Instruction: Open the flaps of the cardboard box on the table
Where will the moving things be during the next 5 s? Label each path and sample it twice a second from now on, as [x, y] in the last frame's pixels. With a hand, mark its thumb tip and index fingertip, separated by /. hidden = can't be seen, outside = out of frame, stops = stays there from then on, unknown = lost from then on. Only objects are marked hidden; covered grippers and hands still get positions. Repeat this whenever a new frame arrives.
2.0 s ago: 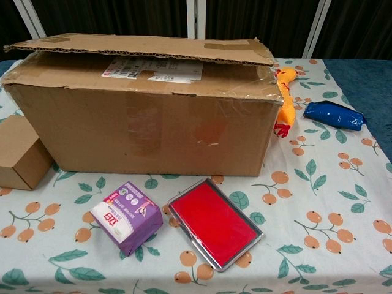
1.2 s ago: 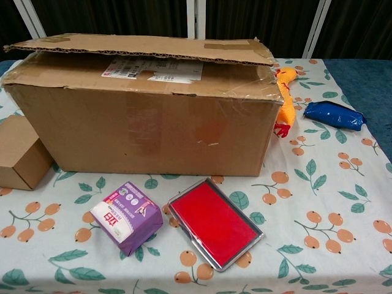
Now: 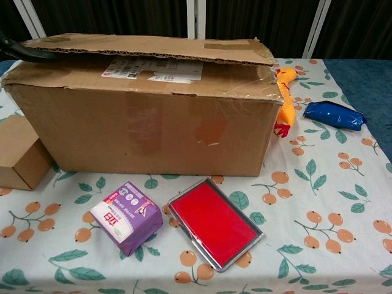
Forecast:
large cardboard box: [146, 103] [146, 102] [148, 91] [148, 91] [147, 100] [147, 103] [147, 103] [147, 103] [147, 103] [148, 101] [148, 88]
left robot hand: [54, 58]/[61, 44] [65, 47]/[69, 31] outside outside outside outside outside outside outside outside outside
right robot hand: outside outside outside outside outside outside outside [197, 34]/[183, 35] [198, 49]/[186, 45] [192, 23]/[183, 28] outside

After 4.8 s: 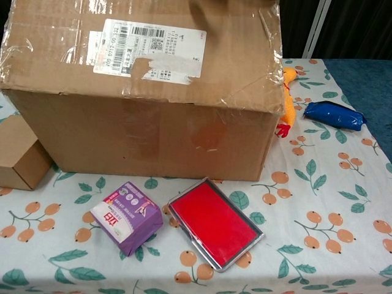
large cardboard box: [148, 89] [149, 86] [147, 136] [147, 136] [147, 136] [147, 135] [147, 135] [147, 132] [148, 133] [152, 132] [157, 131]
right robot hand: outside outside [168, 6]/[160, 1] [218, 16]/[188, 21] [202, 62]/[175, 58] [173, 82]/[152, 79] [164, 74]/[154, 84] [163, 41]/[156, 55] outside outside outside

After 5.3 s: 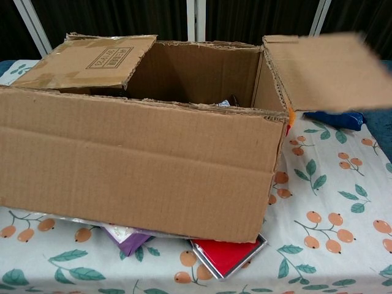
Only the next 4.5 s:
large cardboard box: [161, 132] [151, 136] [151, 136] [151, 136] [149, 136] [143, 135] [137, 132] [133, 129] [129, 130] [119, 135]
left robot hand: outside outside outside [183, 40]/[195, 33] [151, 82]/[160, 69] [121, 73]/[123, 58] [86, 24]/[88, 18] outside outside outside

